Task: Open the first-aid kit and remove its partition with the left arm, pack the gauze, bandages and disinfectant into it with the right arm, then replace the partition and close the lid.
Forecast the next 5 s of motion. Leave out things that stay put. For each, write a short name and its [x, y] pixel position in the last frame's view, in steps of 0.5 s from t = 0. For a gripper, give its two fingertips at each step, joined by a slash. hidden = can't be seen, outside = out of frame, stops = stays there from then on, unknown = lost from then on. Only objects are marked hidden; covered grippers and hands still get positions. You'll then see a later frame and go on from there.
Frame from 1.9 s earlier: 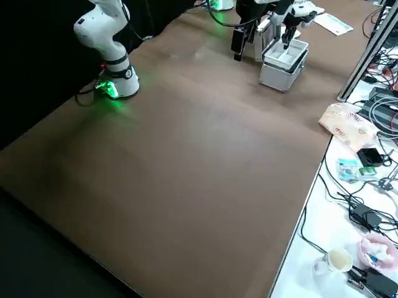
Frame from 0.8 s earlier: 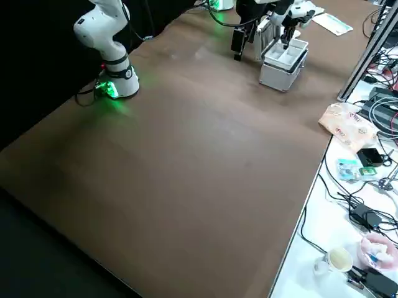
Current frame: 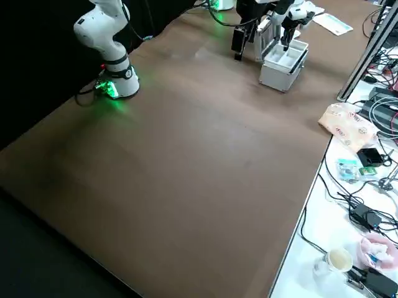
robot's left gripper: [286, 49]/[286, 49] [286, 50]/[286, 50] [286, 51]/[286, 51] [286, 52]/[286, 51] [285, 54]/[285, 54] [284, 54]/[285, 54] [285, 54]/[285, 54] [285, 54]/[285, 53] [286, 53]/[289, 49] [287, 50]/[290, 46] [289, 32]/[291, 30]

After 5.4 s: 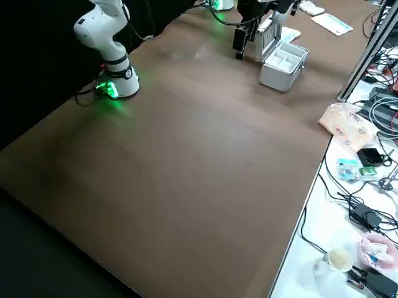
robot's left gripper: [294, 16]/[294, 16] outside [260, 5]/[260, 5] [271, 15]/[271, 15] [291, 15]/[291, 15] [297, 15]/[297, 15] [300, 2]/outside outside outside outside outside
robot's right gripper: [239, 58]/[250, 41] [239, 58]/[250, 41] [239, 58]/[250, 41] [239, 58]/[250, 41] [240, 58]/[250, 41] [240, 58]/[250, 41] [239, 58]/[250, 41] [239, 58]/[250, 41] [232, 60]/[242, 46] [229, 60]/[241, 45] [229, 58]/[240, 44]

